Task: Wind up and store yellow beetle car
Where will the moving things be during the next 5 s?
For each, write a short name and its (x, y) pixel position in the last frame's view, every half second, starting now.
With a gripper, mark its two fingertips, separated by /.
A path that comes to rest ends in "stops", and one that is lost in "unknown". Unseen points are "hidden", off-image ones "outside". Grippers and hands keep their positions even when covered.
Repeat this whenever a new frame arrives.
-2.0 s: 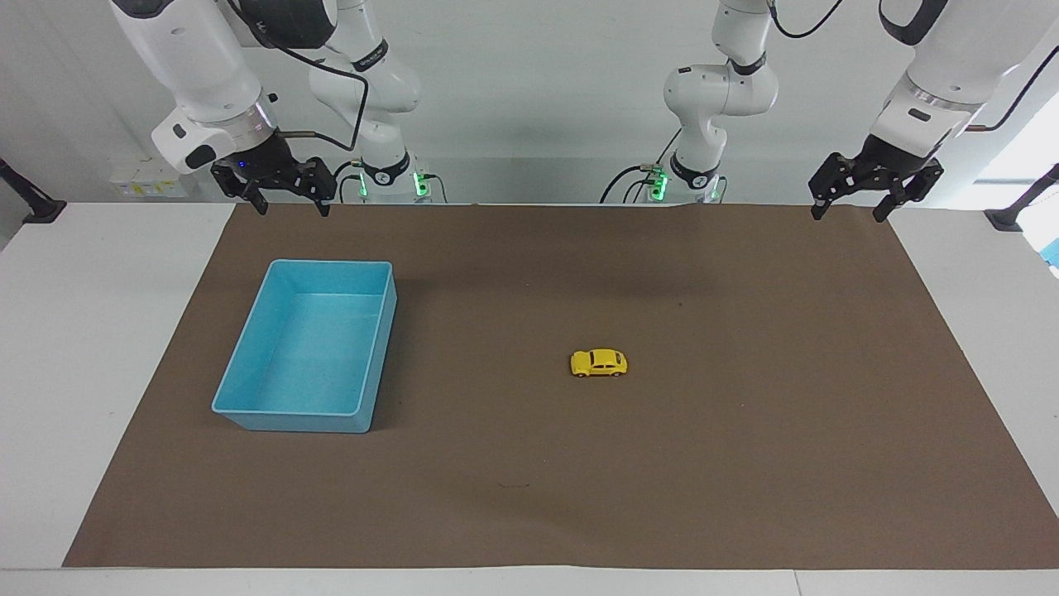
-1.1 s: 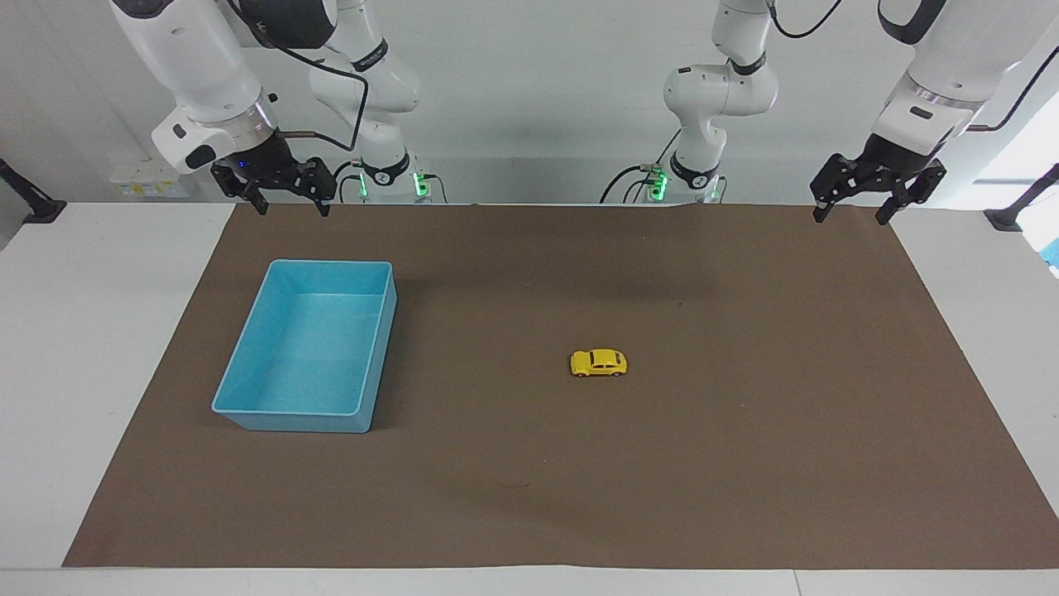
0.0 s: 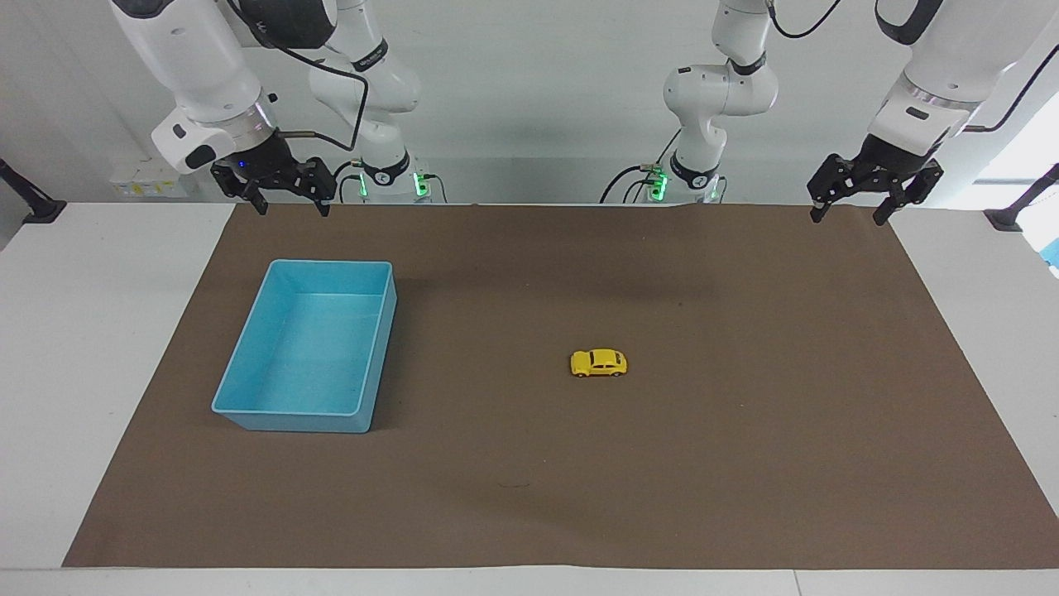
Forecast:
robot's left gripper: (819, 218)/(878, 219) (817, 216)/(876, 218) (820, 216)/(879, 218) (820, 216)/(878, 218) (808, 219)/(864, 216) (807, 221)/(860, 215) (807, 225)/(856, 213) (804, 245)/(832, 216) (782, 278)/(784, 241) (771, 311)/(752, 271) (714, 335)/(697, 293)

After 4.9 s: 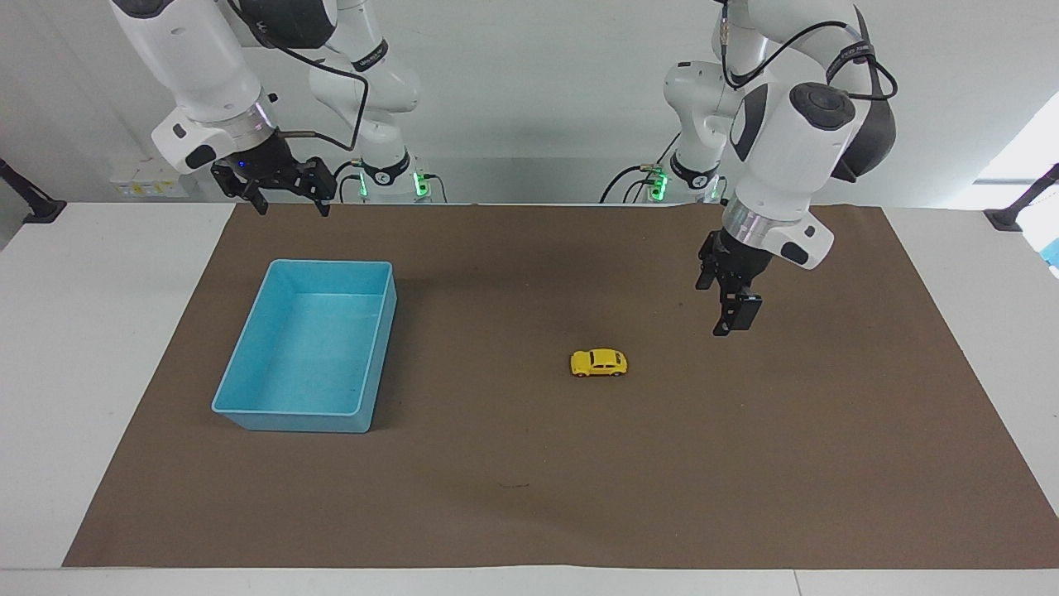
yellow beetle toy car: (599, 363) (599, 363) (599, 363) (599, 363) (599, 363) (599, 363) (604, 363) (614, 363) (633, 364) (644, 366) (667, 370)
robot's left gripper: (721, 333)/(704, 291) (667, 352)/(651, 310) (643, 370)/(627, 330) (610, 378)/(600, 338) (606, 379)/(597, 344) (602, 373)/(599, 355) (605, 373)/(601, 355) (620, 374)/(615, 355) (638, 375)/(633, 357) (651, 377)/(646, 358) (675, 381)/(669, 362)

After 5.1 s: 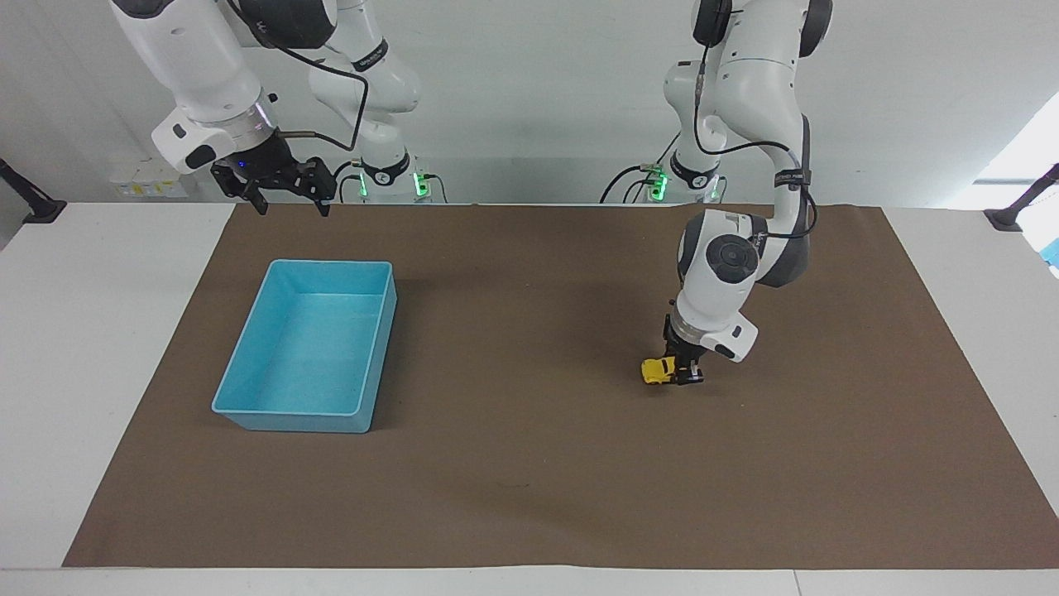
yellow beetle toy car: (670, 371) (657, 369) (538, 369) (449, 372) (415, 372) stops
robot's left gripper: (676, 381)/(670, 362) (689, 388)/(677, 356) (722, 378)/(702, 336) (738, 371)/(714, 329) (757, 365)/(732, 323) (767, 345)/(752, 303) (795, 313)/(792, 275) (809, 287)/(829, 258) (818, 271)/(869, 261) (809, 247)/(868, 249) (810, 240)/(869, 242)
robot's right gripper: (266, 209)/(324, 211) (266, 209)/(324, 211) (266, 209)/(324, 211) (266, 209)/(324, 211) (266, 209)/(324, 211) (264, 209)/(321, 212) (255, 210)/(312, 213) (263, 210)/(316, 223) (282, 204)/(324, 229) (306, 202)/(334, 237) (328, 232)/(345, 272)

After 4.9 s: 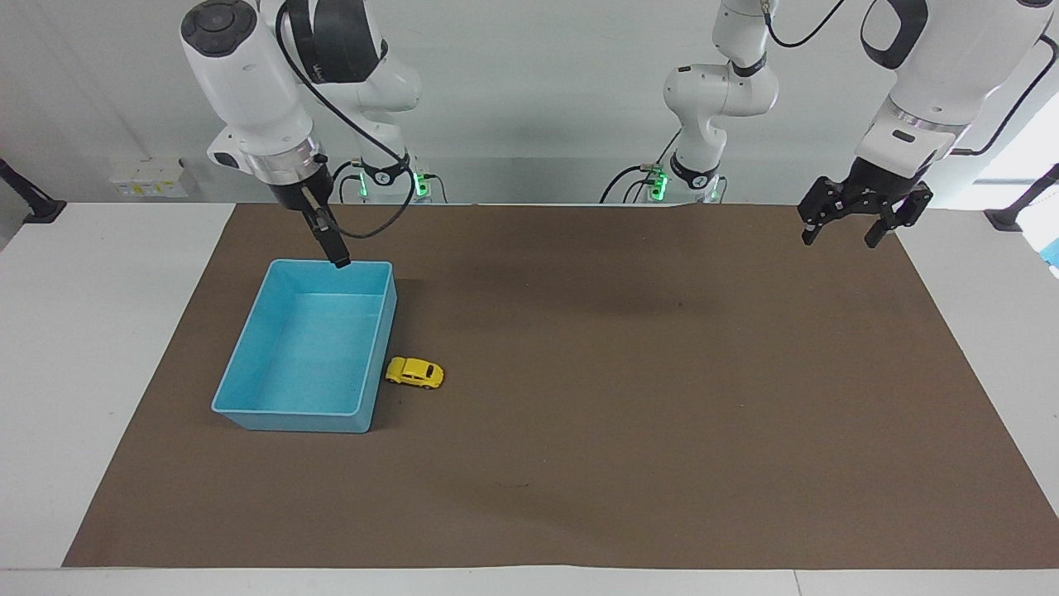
yellow beetle toy car: (415, 372) (415, 372) (415, 372) (415, 372) (415, 372) (415, 372) (415, 372) (416, 370) (425, 364) (427, 348) (422, 320)
robot's left gripper: (811, 240)/(869, 242) (808, 233)/(868, 235) (809, 210)/(868, 213) stops
robot's right gripper: (324, 225)/(343, 264) (361, 267)/(368, 311) (389, 294)/(386, 337) (407, 322)/(403, 365) (422, 343)/(416, 385) (426, 352)/(419, 392) (419, 353)/(413, 392) (421, 362)/(420, 383) (428, 358)/(426, 380) (429, 345)/(430, 366) (421, 312)/(425, 333)

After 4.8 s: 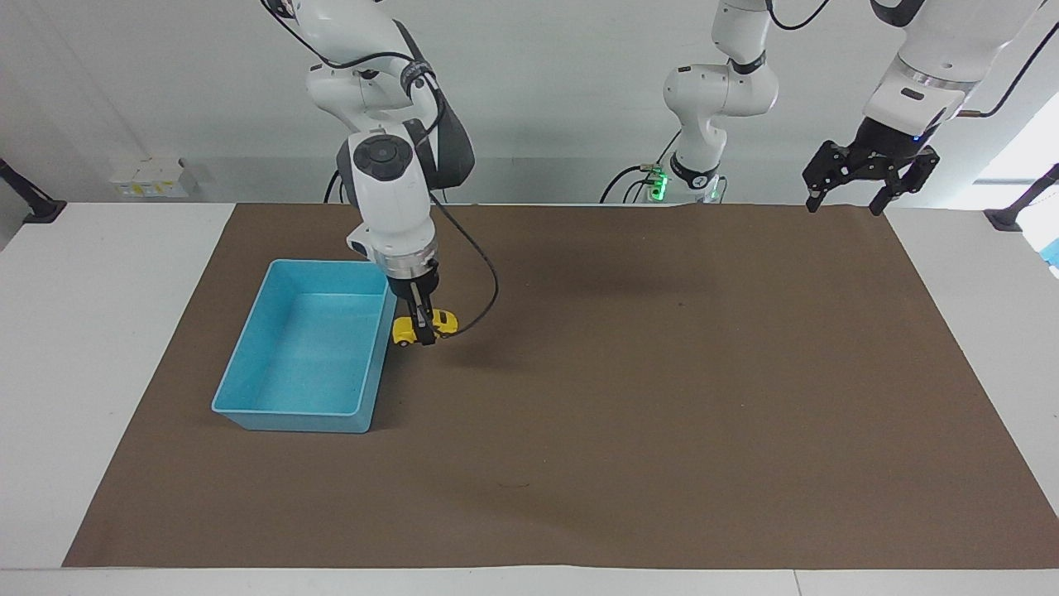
yellow beetle toy car: (425, 326) (413, 306) (398, 296) (360, 297) (319, 301) (301, 309) (310, 324) (316, 337) (320, 343) stops
robot's right gripper: (424, 321)/(427, 342) (408, 299)/(419, 318) (374, 289)/(392, 303) (329, 291)/(352, 300) (294, 294)/(321, 298) (293, 300)/(320, 302) (305, 321)/(330, 323) (306, 335)/(330, 336) (314, 337)/(337, 339) (299, 336)/(342, 339) (315, 322)/(361, 325)

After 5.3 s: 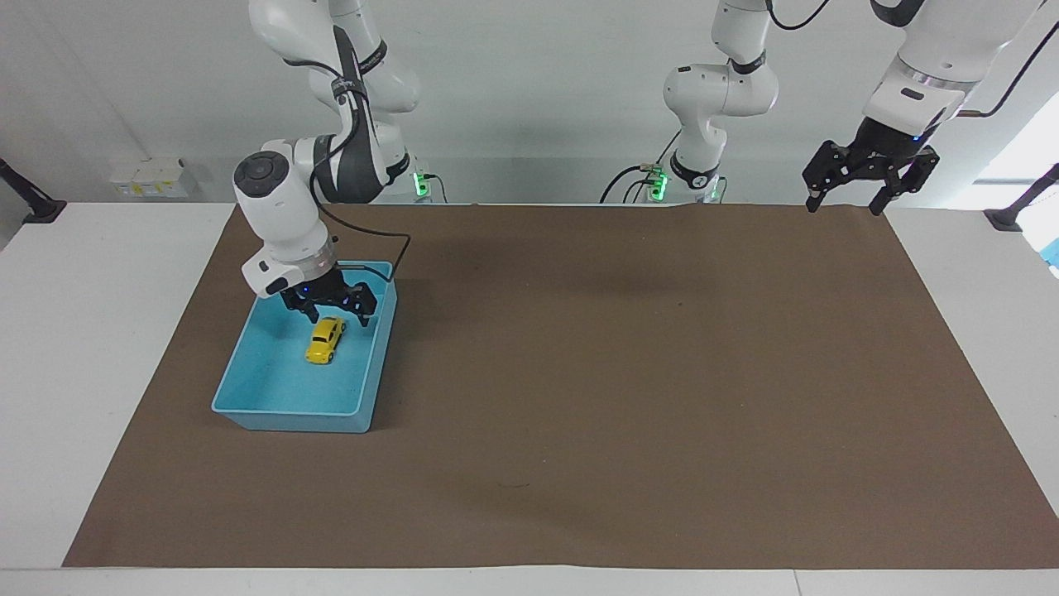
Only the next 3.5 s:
robot's right gripper: (305, 305)/(353, 309) (288, 273)/(339, 280) (276, 228)/(330, 236) (266, 210)/(322, 217) (265, 205)/(322, 212) (265, 207)/(322, 214) (266, 207)/(322, 213) (259, 203)/(314, 211)

